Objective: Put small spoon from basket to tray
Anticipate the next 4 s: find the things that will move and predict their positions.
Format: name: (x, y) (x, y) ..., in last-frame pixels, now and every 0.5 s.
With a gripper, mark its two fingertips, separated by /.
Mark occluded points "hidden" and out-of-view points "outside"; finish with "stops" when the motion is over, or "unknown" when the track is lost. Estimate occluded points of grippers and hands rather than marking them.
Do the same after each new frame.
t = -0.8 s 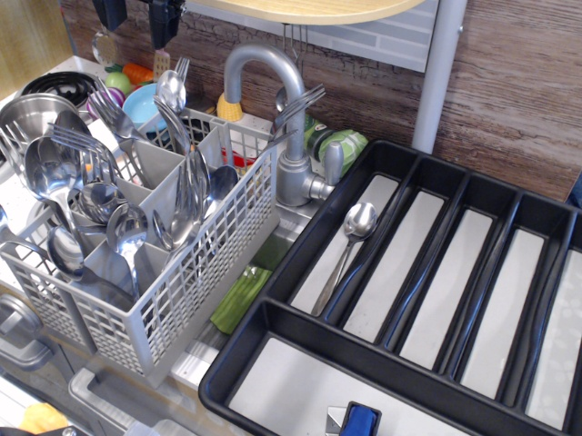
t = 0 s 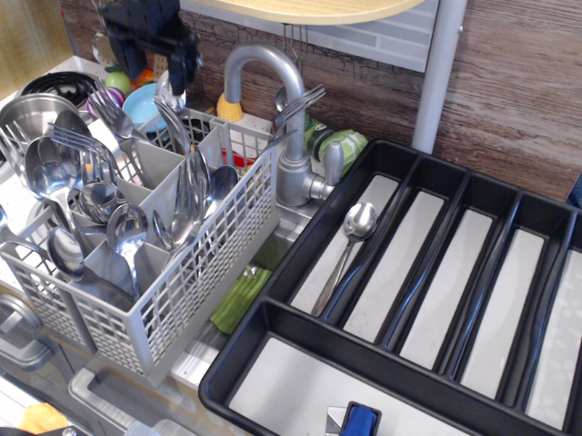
small metal spoon: (176, 134) (176, 134) (176, 134) (173, 129) (167, 94) (213, 52) (260, 47) (286, 102) (295, 159)
metal fork: (139, 141) (139, 141) (139, 141) (143, 142) (164, 150) (169, 156) stops
black robot gripper: (134, 76)/(178, 94) (142, 107)/(185, 122) (145, 113)/(183, 126) (145, 104)/(179, 117) (135, 58)/(174, 75) outside outside (254, 58)/(307, 69) (262, 121)/(313, 129)

